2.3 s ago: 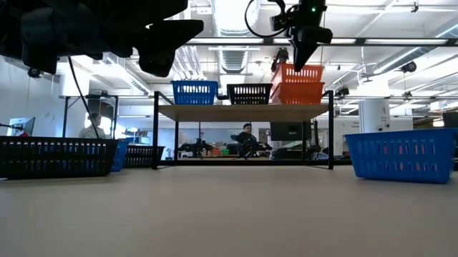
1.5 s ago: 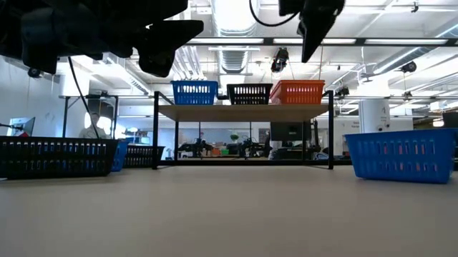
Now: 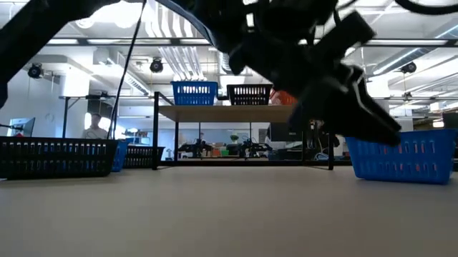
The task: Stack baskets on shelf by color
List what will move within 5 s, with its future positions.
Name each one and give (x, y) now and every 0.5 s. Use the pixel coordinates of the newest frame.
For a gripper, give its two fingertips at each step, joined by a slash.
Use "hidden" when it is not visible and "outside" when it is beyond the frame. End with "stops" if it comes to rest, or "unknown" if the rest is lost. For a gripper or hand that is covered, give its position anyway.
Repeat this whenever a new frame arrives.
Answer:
blue plastic basket: (403, 156) (377, 138) (330, 106) (225, 38) (210, 60) (198, 79) (197, 86) (196, 91) stops
robot's left gripper: (384, 131)/(381, 141) (383, 148)/(383, 154) (326, 80)/(326, 80) (209, 2)/(209, 2) (196, 33)/(196, 33) (199, 67)/(199, 67) (198, 73)/(197, 74) (194, 61)/(194, 63) (190, 79)/(189, 82) (179, 72)/(178, 74) (144, 43)/(138, 42)
robot's right gripper: outside outside outside outside outside outside outside outside outside outside (432, 170)/(429, 166)

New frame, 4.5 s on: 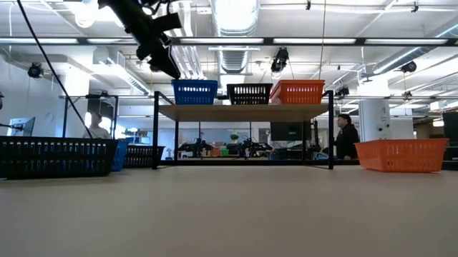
black plastic basket: (54, 157) (54, 157) (54, 157) (56, 157) (57, 157) (62, 157) (103, 129) (200, 32) (235, 69) (241, 81) (240, 82)
robot's left gripper: (179, 72)/(178, 74) (144, 43)/(138, 42) (34, 70)/(12, 67) outside (8, 132)/outside (20, 143)/outside (42, 136)/(41, 136) outside (254, 48)/(254, 48) (252, 69)/(252, 69) (250, 71)/(250, 71)
robot's right gripper: outside (432, 170)/(429, 166) (360, 174)/(361, 170) (360, 136)/(361, 127) (354, 154)/(356, 148) (349, 132)/(350, 128) (350, 134)/(351, 130) (349, 136)/(351, 132) (348, 186)/(350, 182) (347, 192)/(349, 188) (347, 191)/(349, 188)

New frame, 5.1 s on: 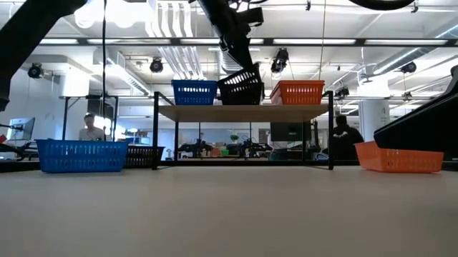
black plastic basket: (240, 82) (240, 82) (242, 81) (245, 84) (245, 90) (245, 90) (241, 88) (242, 90) stops
robot's left gripper: (249, 71)/(250, 71) (243, 59)/(243, 60) (247, 71)/(247, 71) (248, 70)/(247, 70) (244, 68)/(241, 69) (240, 84)/(239, 85) (240, 80)/(240, 80) (243, 82)/(243, 82) (235, 65)/(235, 64) (209, 43)/(208, 40) (168, 22)/(158, 9)
robot's right gripper: (347, 191)/(349, 188) (347, 191)/(349, 188) (347, 191)/(349, 188) (346, 191)/(348, 188) (346, 191)/(348, 188) (346, 191)/(348, 188) (346, 191)/(348, 188) (346, 191)/(348, 188) (346, 192)/(348, 189) (400, 147)/(401, 146) (375, 123)/(375, 122)

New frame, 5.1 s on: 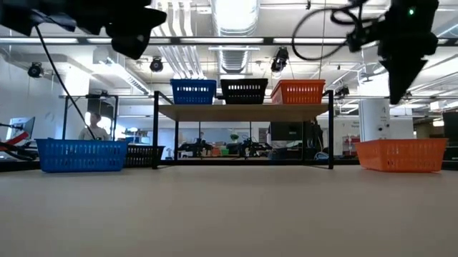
orange plastic basket: (401, 156) (403, 154) (404, 152) (362, 96) (327, 76) (292, 57) (297, 71) (298, 89) (298, 89) (298, 89) hidden
robot's left gripper: (162, 15)/(150, 2) (166, 24)/(154, 12) (169, 20)/(158, 7) (169, 20)/(157, 7) (168, 21)/(157, 8) (166, 26)/(155, 14) (166, 26)/(154, 14) (166, 26)/(154, 14) (161, 31)/(149, 19) (113, 63)/(106, 57) (81, 116)/(79, 117)
robot's right gripper: (382, 130)/(384, 128) (391, 169)/(390, 162) (396, 184)/(396, 183) (364, 118)/(364, 118) (284, 31)/(284, 31) (291, 65)/(291, 65) (298, 82)/(298, 82) (302, 84)/(301, 81) (299, 77)/(300, 77) (255, 106)/(254, 107) (221, 146)/(224, 146)

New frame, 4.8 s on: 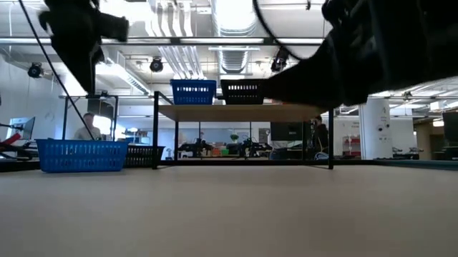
blue plastic basket: (82, 156) (82, 156) (79, 156) (76, 156) (73, 156) (72, 156) (104, 81) (198, 4) (199, 72) (192, 76) (190, 89)
robot's left gripper: (95, 89)/(92, 87) (70, 135)/(66, 140) (93, 138)/(91, 136) (101, 89)/(90, 84) (66, 128)/(55, 129) (61, 138)/(58, 138) (73, 50)/(72, 50) outside (197, 58)/(197, 58) (190, 65)/(190, 65) (187, 68)/(187, 69)
robot's right gripper: (244, 116)/(246, 117) (170, 154)/(176, 152) (187, 108)/(192, 107) (243, 73)/(244, 73) (247, 83)/(248, 83) (247, 83)/(248, 83) (319, 33)/(318, 34) (324, 43)/(324, 44) (315, 54)/(315, 55) (315, 55)/(315, 56) (315, 63)/(316, 64)

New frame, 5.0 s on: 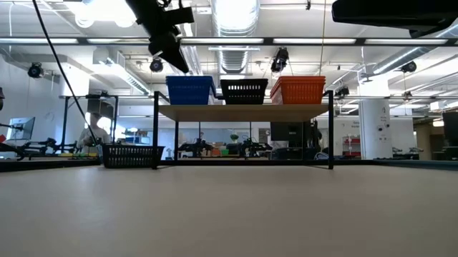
black plastic basket: (132, 156) (132, 156) (132, 156) (132, 156) (131, 156) (130, 156) (129, 156) (129, 156) (128, 146) (126, 132) (125, 119)
robot's left gripper: (187, 68)/(187, 69) (169, 53)/(169, 55) (113, 98)/(112, 99) (109, 141)/(107, 142) (109, 133)/(107, 135) (104, 133)/(102, 135) (89, 138)/(87, 138) (101, 127)/(99, 128) (112, 143)/(108, 145) (104, 145)/(104, 145) (103, 111)/(103, 111)
robot's right gripper: (315, 63)/(316, 64) (315, 63)/(316, 64) (309, 69)/(310, 70) (309, 70)/(310, 70) (308, 70)/(309, 71) (306, 71)/(307, 72) (306, 71)/(307, 72) (306, 71)/(307, 72) (306, 74)/(307, 75) stops

